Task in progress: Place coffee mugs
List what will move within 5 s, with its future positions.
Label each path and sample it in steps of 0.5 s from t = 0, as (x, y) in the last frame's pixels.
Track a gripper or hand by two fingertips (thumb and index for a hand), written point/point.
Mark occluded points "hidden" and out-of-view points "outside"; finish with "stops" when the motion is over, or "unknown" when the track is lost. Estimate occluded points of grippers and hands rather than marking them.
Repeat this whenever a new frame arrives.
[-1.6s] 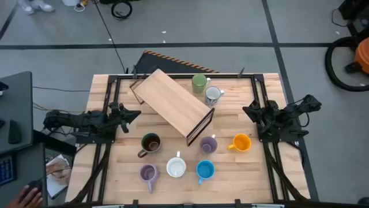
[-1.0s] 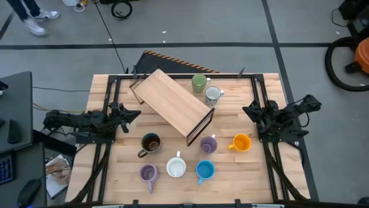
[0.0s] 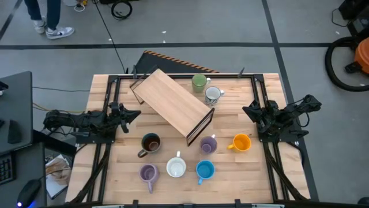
robot's left gripper: (141, 112)/(141, 112) (141, 112)/(141, 112) (141, 112)/(141, 112) (141, 112)/(141, 112) (141, 112)/(141, 112) (141, 112)/(141, 112) (141, 112)/(141, 112) (141, 112)/(141, 112) (138, 104)/(138, 104) (130, 94)/(130, 94) (127, 91)/(127, 91)
robot's right gripper: (242, 107)/(242, 107) (242, 107)/(242, 107) (242, 107)/(242, 107) (242, 107)/(242, 107) (242, 107)/(242, 107) (242, 107)/(242, 107) (242, 107)/(242, 107) (242, 107)/(242, 107) (243, 107)/(243, 107) (247, 94)/(247, 94) (249, 86)/(249, 86)

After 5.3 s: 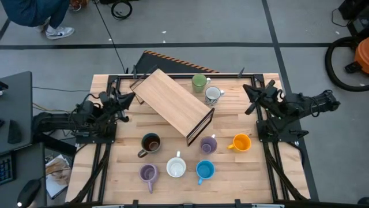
robot's left gripper: (137, 93)/(137, 93) (145, 96)/(145, 96) (150, 101)/(151, 105) (153, 102)/(154, 106) (153, 102)/(154, 106) (154, 104)/(155, 108) (152, 100)/(154, 104) stops
robot's right gripper: (242, 85)/(242, 85) (228, 92)/(229, 92) (225, 106)/(226, 103) (219, 100)/(222, 93) (208, 85)/(210, 79) (197, 78)/(198, 72) (199, 84)/(199, 77) (202, 88)/(201, 80) (201, 89)/(200, 82) (203, 89)/(202, 84) (204, 87)/(203, 85)

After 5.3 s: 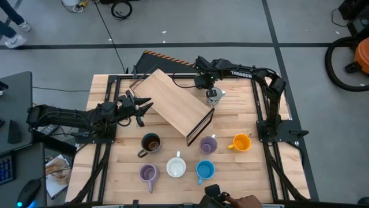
green mug: (201, 81) hidden hidden hidden (195, 82) (196, 96) (195, 102) stops
robot's left gripper: (152, 99)/(154, 103) (152, 99)/(154, 103) (152, 99)/(154, 103) (152, 99)/(154, 103) (152, 99)/(154, 104) (152, 99)/(154, 103) (152, 99)/(154, 103) (152, 99)/(154, 104) (152, 100)/(154, 104) (157, 99)/(158, 104) (168, 97)/(170, 102)
robot's right gripper: (204, 86)/(203, 86) (204, 86)/(204, 86) (203, 82)/(203, 82) (200, 79)/(199, 79) (196, 88)/(196, 88) (201, 107)/(201, 106) (201, 110)/(201, 109) (199, 111)/(197, 108) (199, 112)/(196, 105) (202, 109)/(200, 100) (208, 107)/(208, 97)

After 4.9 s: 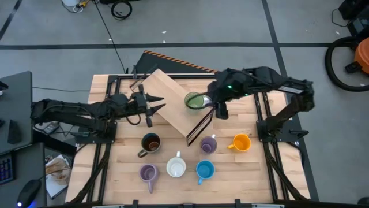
green mug: (195, 102) (195, 102) (195, 102) (195, 102) (195, 102) (195, 102) (194, 102) (191, 100) (182, 92) (170, 80) (158, 69)
robot's left gripper: (165, 98)/(167, 104) (176, 95)/(177, 101) (180, 96)/(180, 102) (185, 101)/(183, 106) (187, 102)/(185, 107) (189, 101)/(186, 105) (189, 103)/(186, 107) (187, 105)/(185, 107) (183, 102)/(182, 103) (169, 81)/(168, 82) (154, 73)/(154, 74)
robot's right gripper: (206, 106)/(206, 96) (212, 110)/(213, 100) (216, 112)/(217, 103) (215, 120)/(216, 111) stops

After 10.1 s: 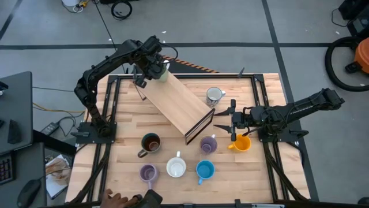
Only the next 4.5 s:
hand on the left: (133, 207)/(137, 199) (133, 207)/(137, 198) (133, 207)/(136, 196) (132, 205)/(137, 193) (131, 204)/(136, 192) (131, 204)/(136, 191) (130, 204)/(136, 191) (130, 204)/(135, 190) (130, 204)/(135, 190) (128, 206)/(132, 192)
robot's left gripper: (156, 78)/(156, 79) (156, 78)/(155, 79) (155, 76)/(154, 79) (155, 73)/(154, 76) (155, 72)/(154, 74) (155, 71)/(154, 74) (156, 70)/(153, 74) (156, 69)/(154, 73) stops

